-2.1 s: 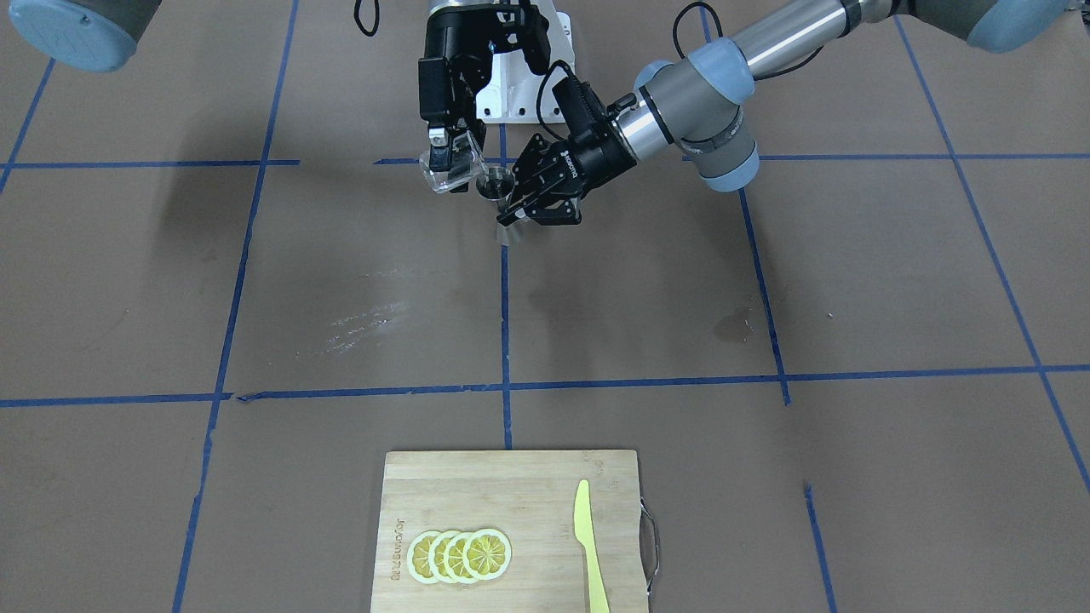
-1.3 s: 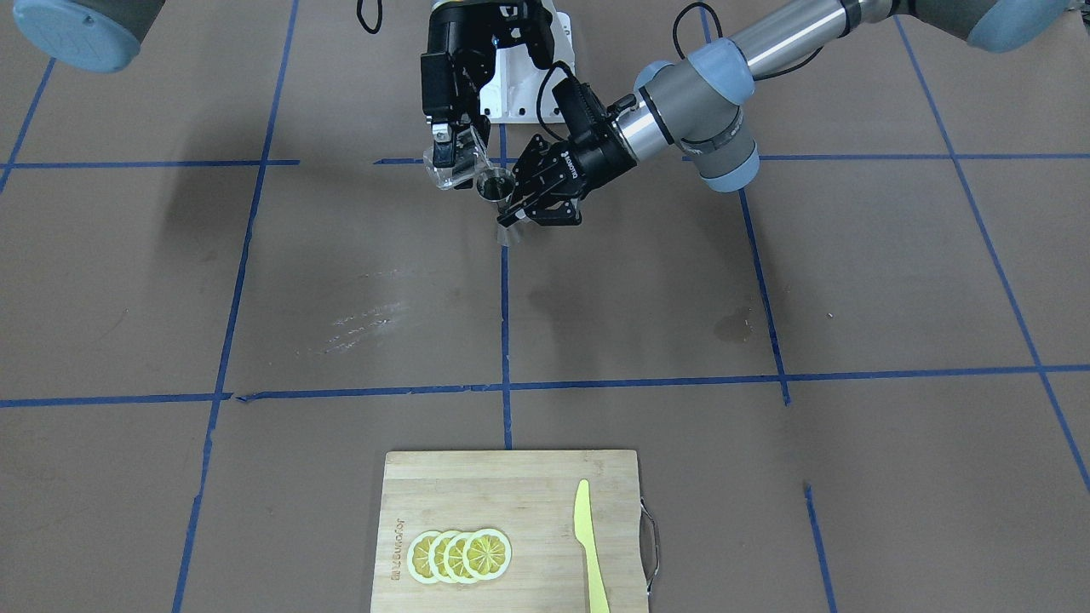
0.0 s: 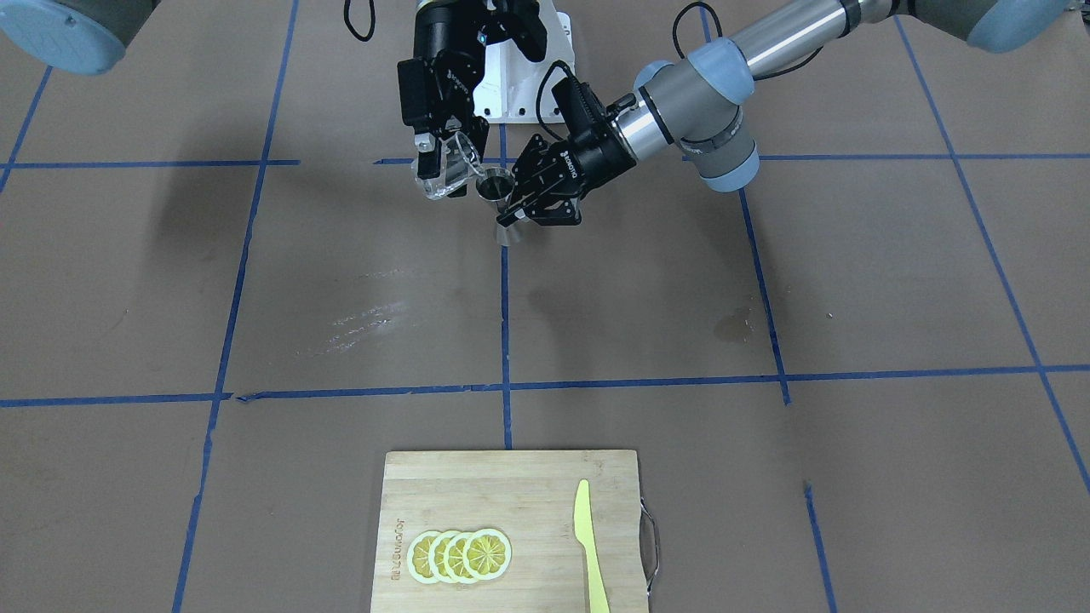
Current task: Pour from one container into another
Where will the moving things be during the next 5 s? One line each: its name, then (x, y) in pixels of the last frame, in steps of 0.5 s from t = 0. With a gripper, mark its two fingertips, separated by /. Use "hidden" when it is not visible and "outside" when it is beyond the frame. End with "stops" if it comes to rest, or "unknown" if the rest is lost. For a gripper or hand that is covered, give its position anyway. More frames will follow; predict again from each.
clear glass measuring cup: (446, 169) (426, 179) (405, 190) (399, 193) stops
steel jigger: (501, 204) (523, 204) (545, 203) (616, 198) (704, 191) (785, 187) (842, 193) (846, 194) (848, 197) (848, 203) (838, 209)
robot's left gripper: (499, 221)/(495, 209) (502, 225)/(497, 213) (534, 222)/(528, 210) (611, 222)/(603, 210) (704, 207)/(696, 195) (784, 207)/(773, 197) (834, 212)/(822, 203) (824, 211)/(812, 204) (855, 215)/(842, 210) (850, 222)/(836, 217) (836, 227)/(822, 222)
robot's right gripper: (451, 207)/(427, 192) (417, 227)/(388, 215) (407, 233)/(377, 220) stops

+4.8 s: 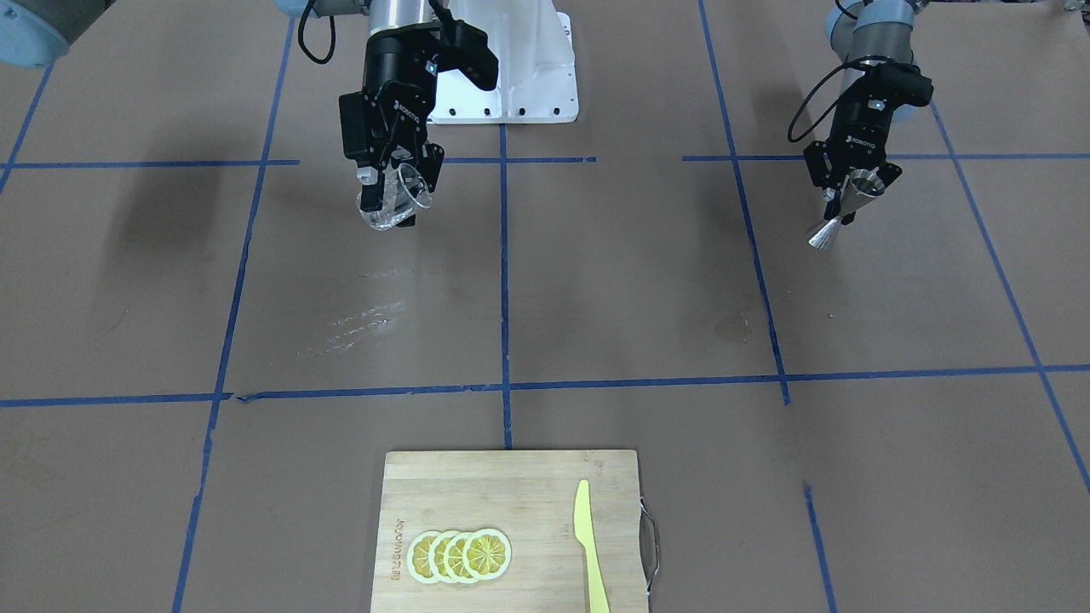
steel jigger: (848, 206) (828, 212) (809, 217) (803, 223) (799, 225) (796, 227) stops
robot's left gripper: (845, 224)/(831, 219) (825, 230)/(811, 225) (804, 233)/(791, 228) (799, 238)/(786, 233) (795, 240)/(782, 236) (794, 242)/(781, 237) stops

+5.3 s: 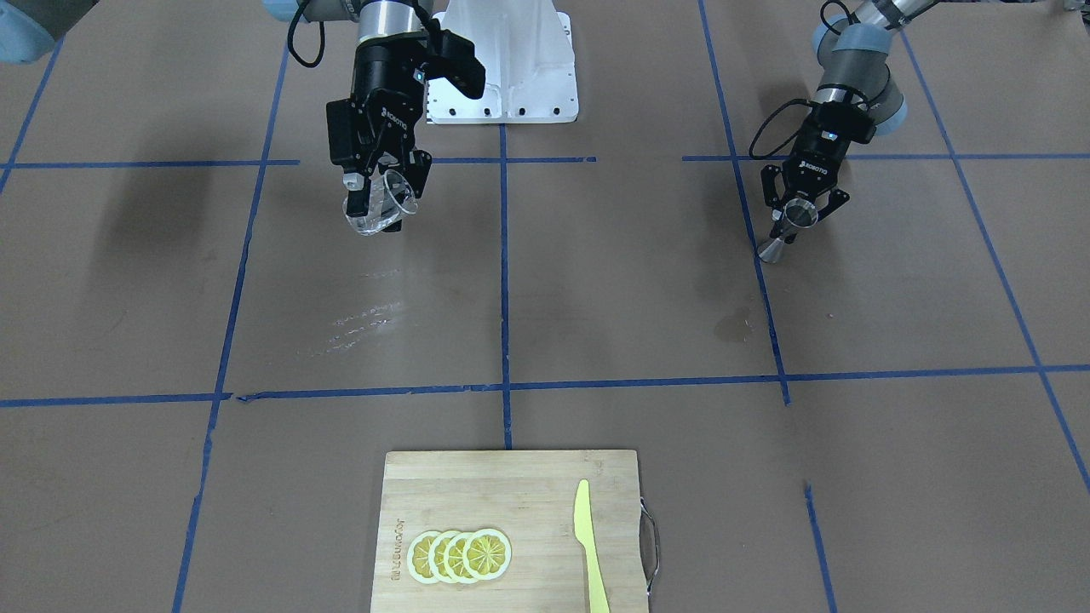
robot's left gripper: (786, 244)/(774, 239) (786, 244)/(774, 239) (785, 243)/(769, 237) (790, 244)/(766, 235) (800, 243)/(759, 226) (813, 240)/(759, 218) (821, 235)/(766, 213) (831, 225)/(775, 202) (859, 224)/(798, 200) (934, 251)/(864, 223) (1083, 292)/(994, 265)

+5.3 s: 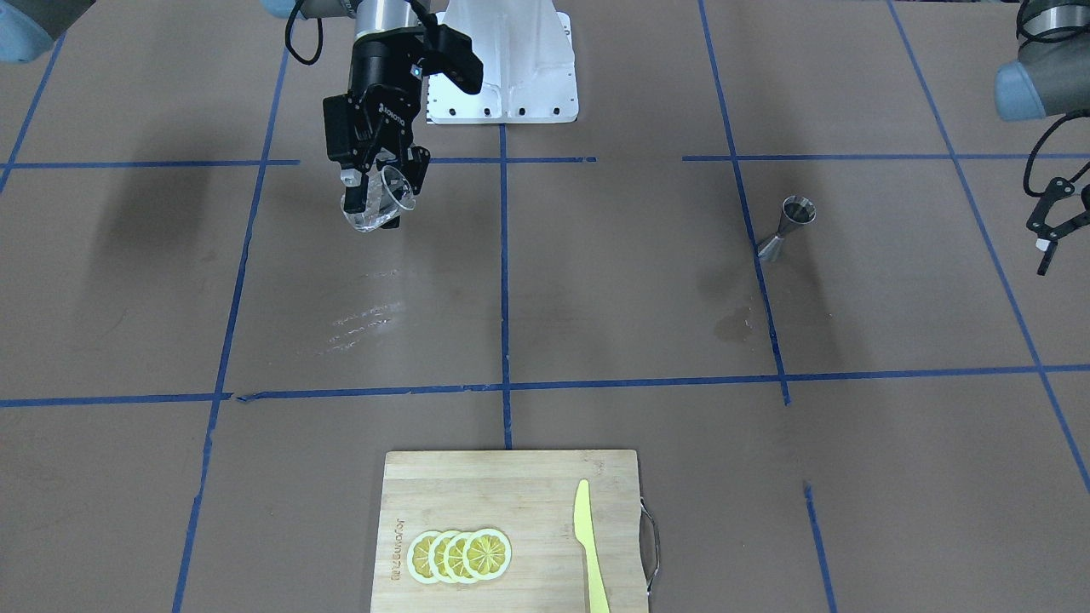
clear glass measuring cup: (378, 198) (378, 198) (378, 197) (378, 196) (365, 200) (350, 205) (328, 211) (250, 225) (239, 236) (227, 248) (221, 255)
robot's left gripper: outside/(1047, 279) outside outside outside outside outside stops
robot's right gripper: (385, 238)/(354, 225) (384, 239)/(354, 227) (385, 236)/(355, 225) (386, 236)/(355, 224) (389, 234)/(357, 222) (386, 236)/(352, 225) (341, 247)/(301, 241) (271, 257)/(229, 257) (245, 271)/(206, 272) stops

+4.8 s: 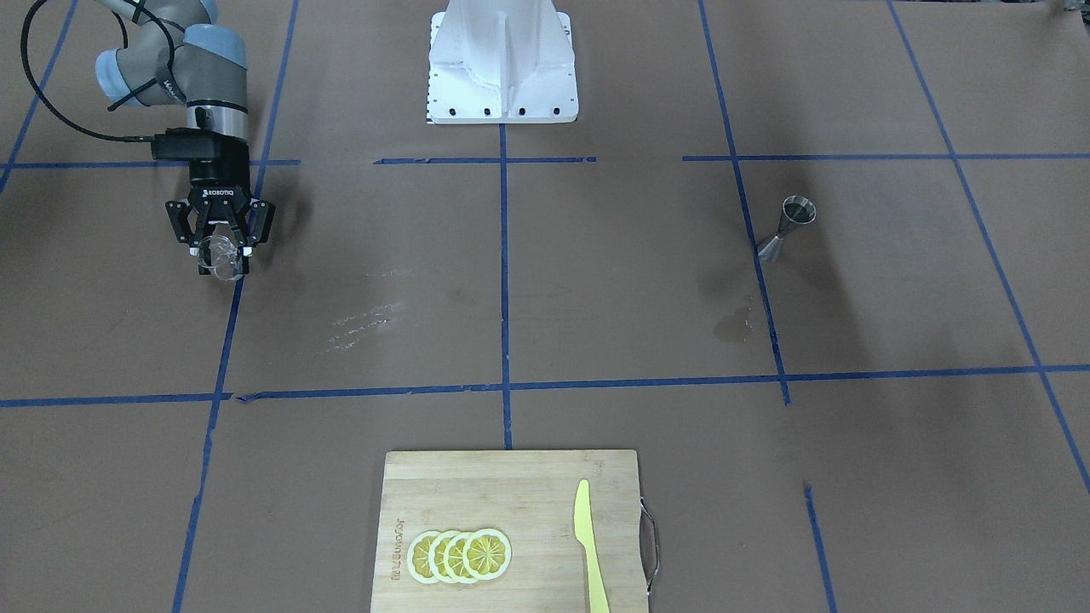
robot's right gripper: (241, 278)/(208, 278) (240, 280)/(207, 279) (238, 284)/(206, 283) (234, 286)/(201, 285) (239, 284)/(193, 282) (244, 283)/(197, 282) (247, 279)/(186, 277) (244, 272)/(180, 271) (234, 276)/(165, 276) (148, 317)/(69, 319) outside

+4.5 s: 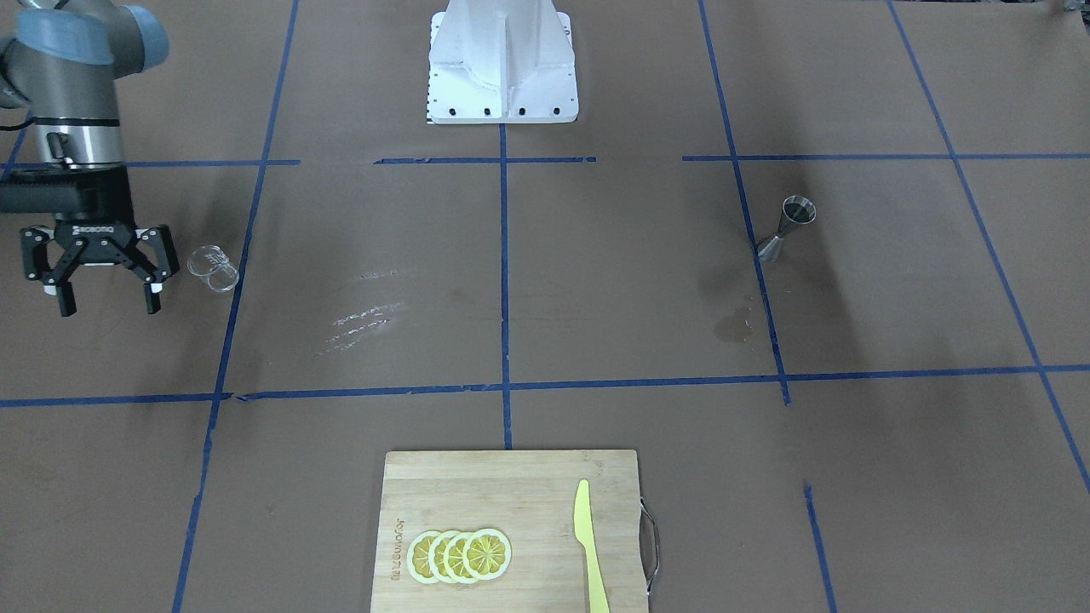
robot's right gripper: (153, 316)/(75, 318) outside outside outside outside outside stops

